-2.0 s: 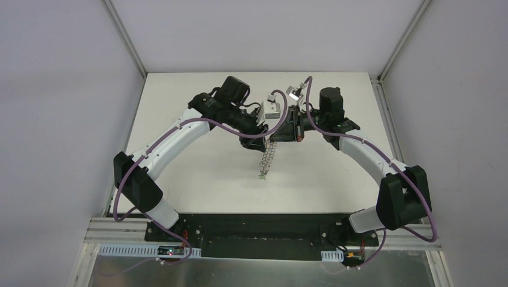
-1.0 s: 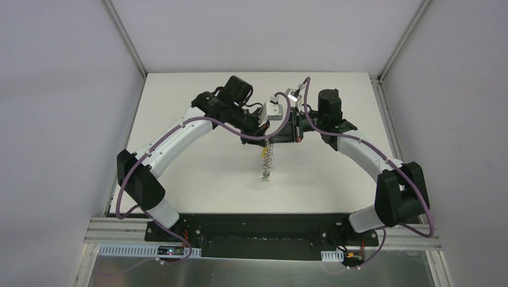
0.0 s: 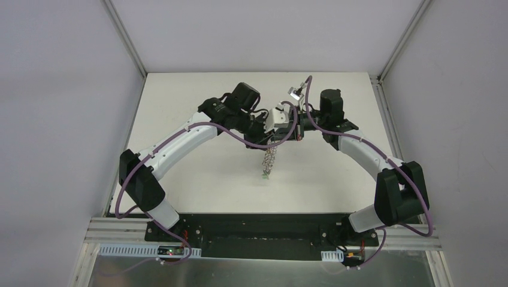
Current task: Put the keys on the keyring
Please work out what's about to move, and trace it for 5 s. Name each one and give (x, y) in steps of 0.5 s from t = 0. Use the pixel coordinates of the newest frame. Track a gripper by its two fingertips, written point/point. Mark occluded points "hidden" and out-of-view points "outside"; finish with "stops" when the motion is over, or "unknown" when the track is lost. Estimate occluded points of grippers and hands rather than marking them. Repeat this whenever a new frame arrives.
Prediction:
green-headed key: (265, 176) (267, 182) (270, 179) (269, 180) (268, 181) (272, 180) (269, 181) (265, 183) (271, 182) (275, 183) (273, 187)
robot's right gripper: (271, 137)/(271, 137) (272, 143)/(272, 143) (273, 143)/(273, 143) (273, 143)/(273, 143) (273, 143)/(273, 143) (273, 143)/(273, 143) (274, 144)/(274, 144) (274, 147)/(273, 147) (274, 148)/(273, 144) (272, 149)/(272, 146) (271, 149)/(271, 149)

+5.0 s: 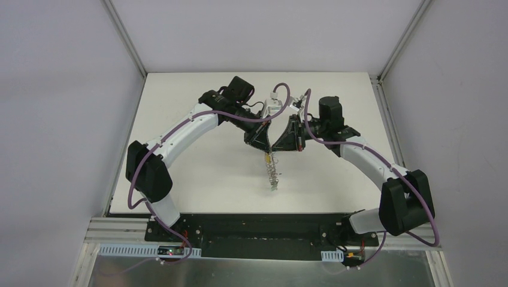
green-headed key: (274, 187) (267, 185) (264, 182) (265, 180) (263, 178) (263, 178) (266, 182) stops
robot's left gripper: (271, 149)/(271, 150) (268, 145)/(268, 151) (268, 146)/(268, 148) (268, 149)/(269, 150) (269, 149)/(269, 151) (266, 140)/(268, 147) (274, 143)/(276, 148) (276, 144)/(277, 148) stops

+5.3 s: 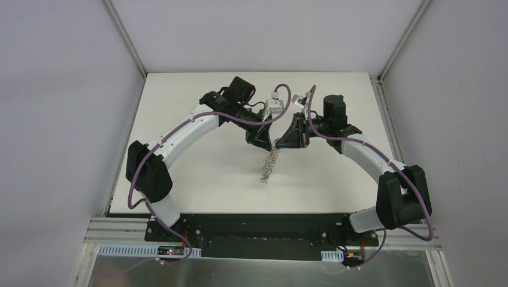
green-headed key: (264, 180) (264, 184) (268, 187) (266, 187) (266, 186) (266, 181) (261, 169) (272, 175) (283, 181) (278, 180) (272, 179)

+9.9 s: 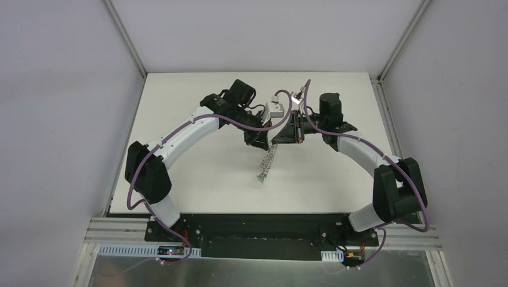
green-headed key: (260, 179) (263, 174) (266, 171) (265, 173) (265, 175) (263, 173) (257, 168) (256, 170) (256, 173) (265, 174) (277, 178)

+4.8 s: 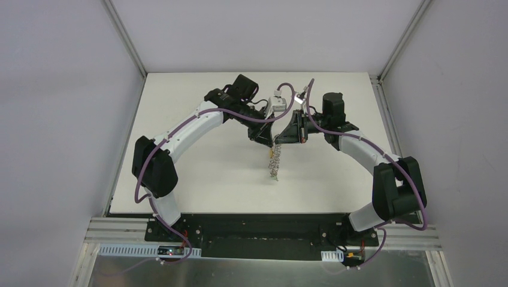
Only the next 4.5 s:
green-headed key: (275, 178) (282, 177) (274, 179) (264, 179) (260, 177) (259, 176) (258, 174) (259, 175) (257, 172) (263, 175)

